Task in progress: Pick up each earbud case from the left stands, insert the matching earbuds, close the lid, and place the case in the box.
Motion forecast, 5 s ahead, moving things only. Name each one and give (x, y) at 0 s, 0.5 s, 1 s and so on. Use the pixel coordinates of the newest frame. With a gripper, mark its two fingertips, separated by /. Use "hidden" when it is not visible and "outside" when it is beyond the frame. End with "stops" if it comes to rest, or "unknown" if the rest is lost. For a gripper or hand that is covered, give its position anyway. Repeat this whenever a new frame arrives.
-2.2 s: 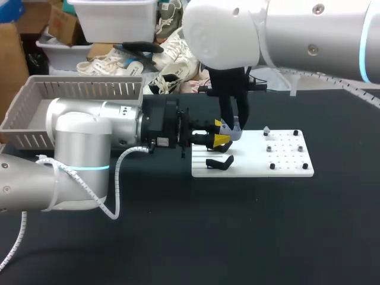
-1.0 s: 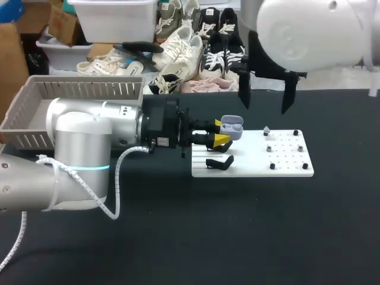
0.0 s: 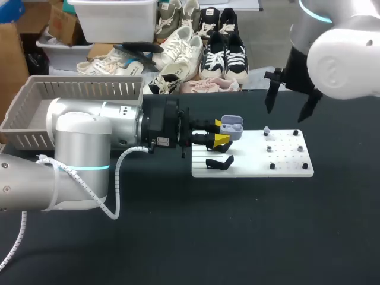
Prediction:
robot's right gripper: (273, 112)/(300, 119) (260, 117)/(281, 125) (259, 123)/(276, 131) (261, 126)/(276, 133) (260, 127)/(274, 133) (261, 129)/(274, 134) (262, 129)/(273, 134) (262, 129)/(273, 133) (262, 130)/(273, 134) (263, 131)/(271, 134) (264, 132)/(269, 134)

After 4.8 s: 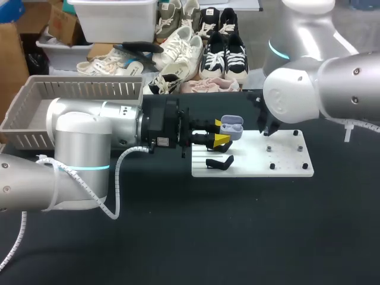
lavender earbud: (267, 130) (267, 129) (268, 128) (278, 121) (285, 118) (286, 121) (284, 112) (267, 108) (253, 110) (245, 112) (237, 114)
robot's right gripper: (264, 132)/(270, 134) (265, 132)/(269, 134) (267, 128)/(272, 130) (276, 122)/(281, 125) (284, 122)/(290, 123) (284, 122)/(291, 123) (280, 111)/(287, 111) (264, 108)/(271, 107) (243, 112)/(250, 110) (238, 111)/(245, 109) (234, 116)/(241, 114)

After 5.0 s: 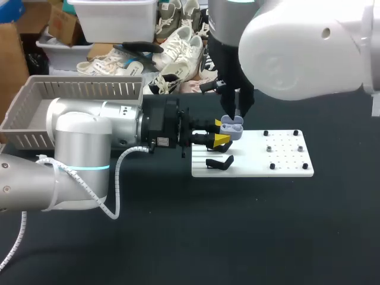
lavender earbud: (237, 114) (234, 116) (230, 118) (227, 121) (226, 120) (226, 120) (226, 121) (227, 122) (227, 123) stops
robot's right gripper: (234, 116)/(241, 114) (227, 118)/(234, 117) (222, 119)/(228, 118) (224, 123)/(230, 122) (222, 121)/(229, 120) (222, 122)/(229, 121) (224, 123)/(230, 122) (224, 124)/(230, 123) (224, 125)/(230, 124) (225, 126)/(231, 125) (220, 127)/(233, 124)

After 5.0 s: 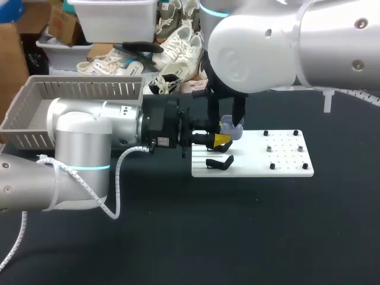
lavender earbud case: (232, 128) (232, 128) (232, 128) (232, 128) (232, 128) (232, 130) (232, 131) (232, 130) (221, 126) (189, 116) (149, 100)
robot's left gripper: (229, 129)/(229, 137) (229, 129)/(229, 137) (229, 129)/(229, 137) (229, 129)/(229, 137) (229, 129)/(229, 137) (228, 129)/(229, 137) (228, 129)/(229, 137) (229, 129)/(229, 137) (224, 124)/(225, 132) (184, 118)/(187, 126) (145, 100)/(150, 106)
robot's right gripper: (220, 127)/(233, 124) (220, 112)/(241, 109) (229, 103)/(267, 100) (232, 110)/(269, 109) (236, 116)/(274, 115) (245, 103)/(285, 104) (265, 105)/(307, 101) (295, 107)/(332, 100) stops

